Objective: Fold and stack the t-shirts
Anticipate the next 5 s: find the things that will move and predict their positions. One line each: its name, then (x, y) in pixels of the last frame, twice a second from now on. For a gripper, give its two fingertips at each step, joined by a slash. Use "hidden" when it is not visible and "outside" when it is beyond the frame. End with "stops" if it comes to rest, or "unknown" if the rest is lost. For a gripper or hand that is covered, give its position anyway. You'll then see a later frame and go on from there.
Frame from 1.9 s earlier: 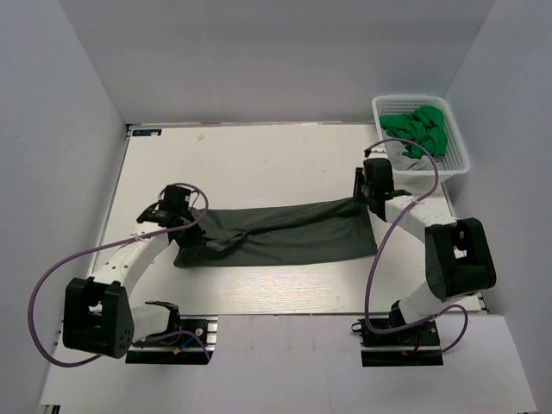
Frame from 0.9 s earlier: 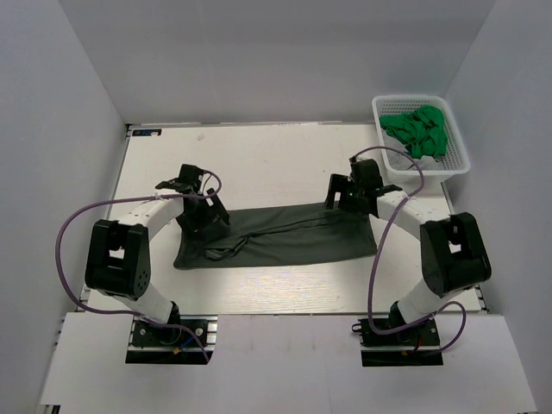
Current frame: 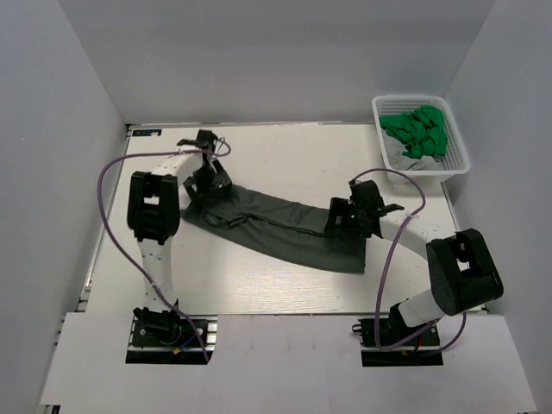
dark grey t-shirt: (276, 228) (270, 206) (270, 202) (270, 202) (270, 202) (270, 202) (270, 202) (270, 203) (271, 207) (272, 205) (270, 190)
robot's left gripper: (203, 206)/(225, 195) (235, 142)/(252, 129) (248, 134)/(261, 119) (228, 87)/(248, 72) (234, 225)/(257, 213) (237, 280)/(263, 273) (240, 275)/(259, 273) (250, 275)/(254, 275) (255, 280)/(255, 280) (261, 260)/(261, 260) (252, 217)/(252, 217)
robot's right gripper: (326, 230)/(349, 233) (281, 275)/(299, 264) (265, 282)/(277, 269) (270, 254)/(288, 241) (303, 253)/(326, 248) (301, 268)/(322, 267) (297, 265)/(317, 266) (302, 266)/(308, 266) (307, 275)/(307, 275) (301, 258)/(301, 258) (294, 214)/(294, 214)

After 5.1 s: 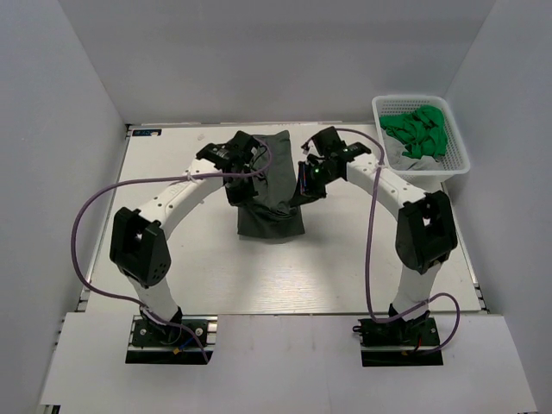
dark grey t-shirt: (269, 186) (269, 185) (268, 185) (268, 185) (268, 185) (268, 185) (270, 187) (275, 213) (279, 232) (280, 228) (284, 219)
robot's left gripper: (250, 207)/(250, 207) (247, 198)/(247, 198) (244, 193)/(246, 193) (222, 164)/(244, 152) (223, 233)/(248, 223) (231, 237)/(248, 230) (244, 232)/(244, 232) (238, 244)/(238, 244) (243, 221)/(243, 221) (250, 195)/(250, 195) (259, 183)/(259, 183)
robot's right gripper: (292, 205)/(292, 205) (290, 189)/(290, 189) (287, 182)/(287, 183) (284, 154)/(300, 165) (297, 215)/(317, 221) (288, 218)/(306, 224) (297, 227)/(297, 227) (306, 249)/(306, 249) (308, 257)/(308, 257) (311, 233)/(311, 233) (314, 214)/(314, 214)

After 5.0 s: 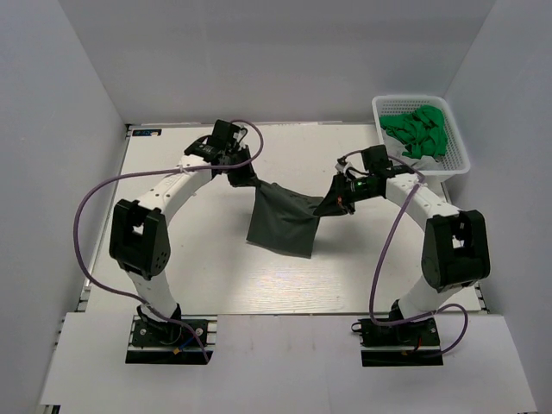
dark grey t-shirt: (284, 219) (286, 216) (286, 216) (286, 216) (290, 214) (296, 210) (295, 211) (280, 208) (242, 195) (196, 175) (157, 161)
robot's left gripper: (259, 183)/(259, 183) (264, 178)/(264, 178) (252, 175)/(275, 166) (267, 201)/(289, 193) (259, 212)/(282, 205) (253, 208)/(277, 202) (261, 202)/(278, 200) (267, 202)/(267, 202) (205, 188)/(205, 188) (169, 161)/(169, 161) (131, 156)/(131, 156)
robot's right gripper: (314, 214)/(314, 214) (317, 202)/(317, 202) (322, 174)/(339, 186) (304, 198)/(319, 208) (306, 189)/(318, 201) (313, 180)/(327, 189) (331, 184)/(352, 190) (345, 191)/(368, 198) (354, 193)/(378, 200) (364, 172)/(388, 181) (367, 168)/(391, 178)

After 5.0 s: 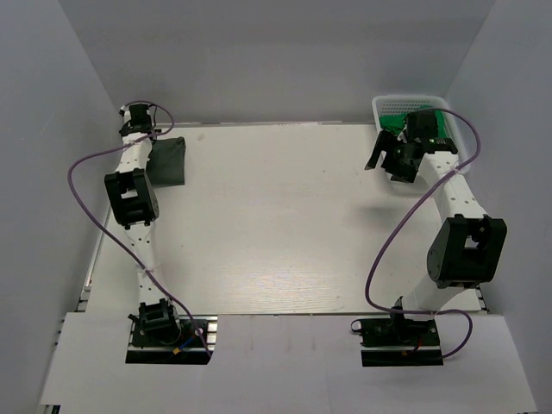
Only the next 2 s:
robot's left gripper: (132, 157)/(132, 157) (133, 153)/(138, 151) (110, 160)/(133, 151) (141, 196)/(166, 179) (150, 208)/(176, 193)
robot's right gripper: (367, 168)/(391, 178) (368, 167)/(391, 178) (365, 162)/(388, 173) (362, 191)/(384, 200) (357, 212)/(377, 221)

